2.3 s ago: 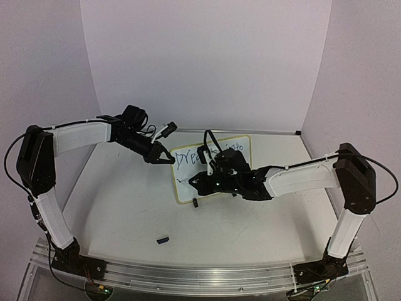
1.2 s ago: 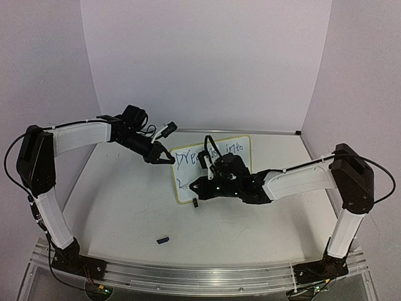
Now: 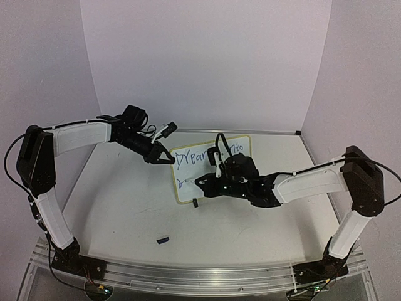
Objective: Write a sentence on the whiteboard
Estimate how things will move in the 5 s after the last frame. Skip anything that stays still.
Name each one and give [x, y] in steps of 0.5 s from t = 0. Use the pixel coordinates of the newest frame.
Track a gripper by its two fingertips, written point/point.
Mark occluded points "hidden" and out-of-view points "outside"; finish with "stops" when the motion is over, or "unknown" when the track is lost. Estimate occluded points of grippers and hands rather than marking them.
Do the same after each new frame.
white marker pen: [197, 181] [197, 182] [198, 183] [200, 182] [200, 180] [198, 179] [198, 181] [199, 184] [201, 182] [203, 180] [205, 180]
right gripper: [195, 182]/[195, 180] [195, 183]/[195, 181] [196, 184]/[196, 182] [198, 183]/[198, 180] [198, 181]/[198, 179] [196, 179]/[196, 177] [196, 182]/[196, 180] [197, 185]/[197, 183] [199, 183]/[199, 181] [201, 181]/[201, 178] [204, 181]/[204, 178]

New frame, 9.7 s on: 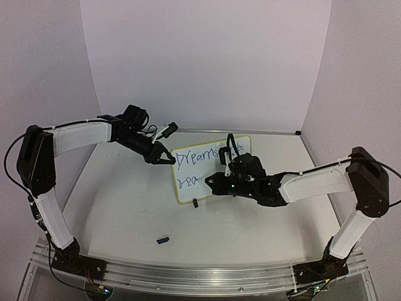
white marker pen: [207, 181] [208, 183] [209, 183] [210, 180] [212, 175] [215, 177] [217, 175] [215, 175] [213, 174] [215, 182] [216, 179]
right gripper: [205, 182]/[205, 179] [206, 184]/[206, 182] [207, 184]/[207, 182] [208, 181]/[208, 179] [211, 176]/[211, 173] [214, 178]/[214, 175] [216, 176]/[216, 174] [214, 176]/[214, 173] [211, 176]/[211, 173] [213, 183]/[213, 181] [214, 180]/[214, 178]

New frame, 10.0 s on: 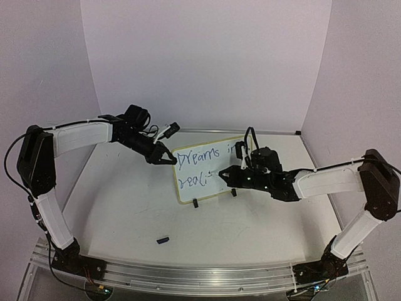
white marker pen: [221, 174] [220, 178] [221, 182] [225, 173] [225, 174] [226, 175] [224, 174] [224, 174] [226, 177] [230, 175] [229, 173]
right gripper: [219, 175]/[219, 172] [218, 179]/[218, 177] [219, 183]/[219, 181] [224, 174]/[224, 172] [223, 176]/[223, 173] [225, 176]/[225, 174] [222, 175]/[222, 173] [223, 175]/[223, 172] [224, 179]/[224, 176] [228, 176]/[228, 173] [228, 175]/[228, 172]

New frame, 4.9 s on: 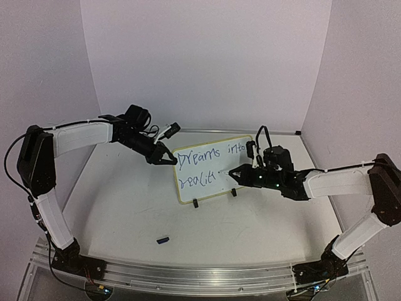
white marker pen: [230, 173] [228, 175] [226, 182] [226, 184] [230, 177] [231, 179] [234, 174] [239, 166] [241, 167] [236, 178] [231, 188]
left gripper: [176, 163]/[177, 160] [176, 163]/[177, 160] [176, 163]/[177, 160] [176, 163]/[177, 160] [176, 163]/[177, 160] [176, 163]/[177, 160] [176, 165]/[177, 162] [177, 170]/[178, 167] [177, 180]/[178, 177] [172, 204]/[174, 201] [168, 229]/[169, 225]
right gripper: [229, 174]/[229, 172] [226, 176]/[226, 173] [224, 183]/[224, 181] [224, 185]/[224, 183] [228, 178]/[228, 176] [229, 180]/[229, 178] [233, 175]/[233, 173] [239, 167]/[239, 165] [240, 168]/[240, 166] [235, 179]/[235, 176] [230, 189]/[230, 186]

